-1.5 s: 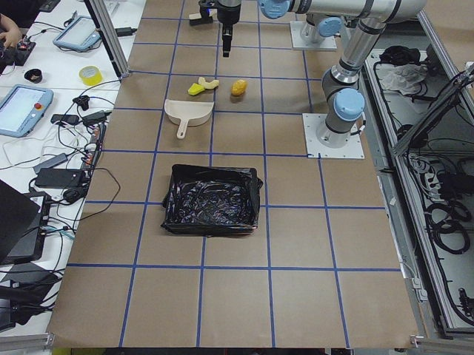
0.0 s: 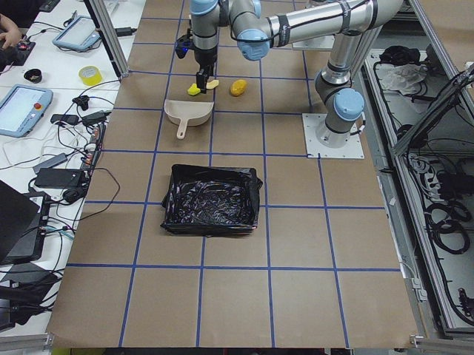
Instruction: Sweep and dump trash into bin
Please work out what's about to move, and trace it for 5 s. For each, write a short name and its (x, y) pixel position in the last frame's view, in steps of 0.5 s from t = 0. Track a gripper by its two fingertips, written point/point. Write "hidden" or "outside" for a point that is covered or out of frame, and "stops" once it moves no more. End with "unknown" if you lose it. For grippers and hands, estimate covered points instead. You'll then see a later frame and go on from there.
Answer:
hand brush with black bristles: hidden hidden hidden (207, 16) (208, 21) (210, 31) (211, 41) (213, 48) hidden hidden hidden
yellow sponge piece: (196, 89) (196, 89) (196, 89) (196, 89) (196, 89) hidden hidden hidden hidden (167, 107) (174, 108)
robot's left gripper: (204, 93)/(211, 77) (190, 115)/(204, 100) (177, 122)/(197, 115) (168, 126)/(190, 127) (166, 130)/(188, 132) (170, 133)/(190, 133) (171, 134)/(191, 134) (174, 131)/(192, 130) (179, 130)/(192, 129) (183, 130)/(190, 129) (184, 128)/(191, 128)
robot's right gripper: outside (230, 5)/outside (230, 10)/(223, 4) (230, 11)/(225, 7) (228, 10)/(225, 8) (223, 12)/(221, 9) (229, 30)/(228, 27) (240, 58)/(241, 54) (234, 79)/(236, 76) (222, 91)/(224, 88) (218, 99)/(219, 96)

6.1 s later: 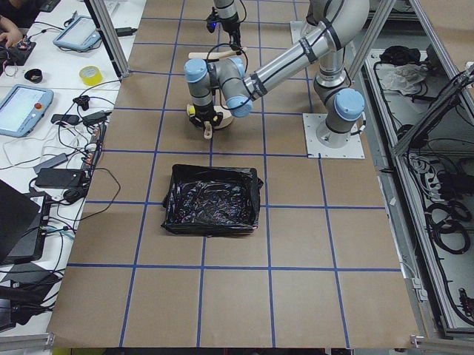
beige dustpan: (210, 116) (221, 115) (231, 113) (237, 112) (237, 112) (237, 112) (237, 112) (237, 112) (236, 113) (235, 112) (231, 112)
hand brush with black bristles: (210, 58) (224, 54) (238, 51) (245, 50) hidden hidden hidden hidden (236, 93) (236, 90) (230, 72)
yellow sponge piece: (193, 110) (205, 109) (216, 108) (222, 107) (222, 107) (222, 107) (222, 107) (222, 107) (222, 107) (221, 107) (217, 108)
robot's left gripper: (207, 132)/(214, 131) (227, 129)/(234, 128) (234, 127)/(241, 126) stops
robot's right gripper: (240, 56)/(240, 52) (259, 50)/(260, 46) (268, 51)/(269, 46) (273, 51)/(275, 47) (277, 53)/(278, 49) (279, 61)/(281, 57) (276, 74)/(278, 70) (273, 77)/(273, 74) (268, 84)/(267, 80) (268, 83)/(267, 79) (263, 68)/(262, 64)

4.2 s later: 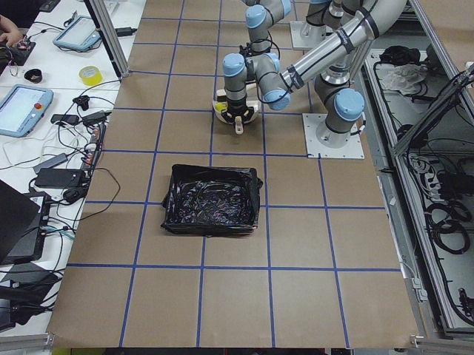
beige dustpan: (236, 113) (234, 112) (229, 112) (224, 116) (220, 132) (216, 148) (229, 178) (238, 200) (241, 204) (233, 192) (225, 179)
hand brush with black bristles: (236, 93) (237, 89) (225, 62) (213, 37) (209, 25) (205, 13) stops
yellow sponge piece: (221, 107) (220, 107) (214, 108) (209, 114) (205, 134) (201, 154) (214, 188) (223, 209) (222, 202) (221, 207) (220, 213)
pale curved croissant: hidden hidden hidden (223, 116) (222, 135) (221, 153) (237, 182) (246, 200) (239, 195) (233, 194) (228, 193)
orange oval bread roll: hidden hidden hidden (219, 106) (217, 123) (214, 140) (225, 170) (231, 190) (224, 186) (217, 189) (210, 194)
robot's left gripper: (236, 127)/(243, 126) (235, 127)/(242, 126) (233, 126)/(240, 125) (228, 132)/(235, 130) (224, 138)/(232, 134) (241, 168)/(247, 163) (263, 203)/(269, 196) (273, 216)/(279, 208) (268, 213)/(276, 206) (259, 206)/(268, 199) (245, 198)/(254, 193)
robot's right gripper: (267, 85)/(266, 82) (268, 79)/(267, 75) (256, 59)/(255, 55) (235, 29)/(235, 26) (226, 10)/(226, 7) (227, 10)/(227, 7) (226, 11)/(226, 9) (225, 12)/(225, 7) (223, 9)/outside outside outside

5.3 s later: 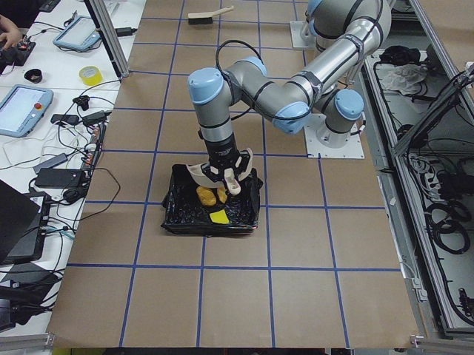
beige dustpan: (221, 172) (200, 137) (186, 113) (187, 111) stops
robot's left gripper: (228, 188)/(238, 184) (190, 150)/(200, 149) (175, 123)/(183, 123) (176, 120)/(183, 121) (177, 121)/(184, 122) (178, 123)/(185, 124) (178, 124)/(188, 124) (169, 111)/(189, 108) (179, 82)/(198, 75) (203, 70)/(216, 57) (221, 65)/(225, 50)

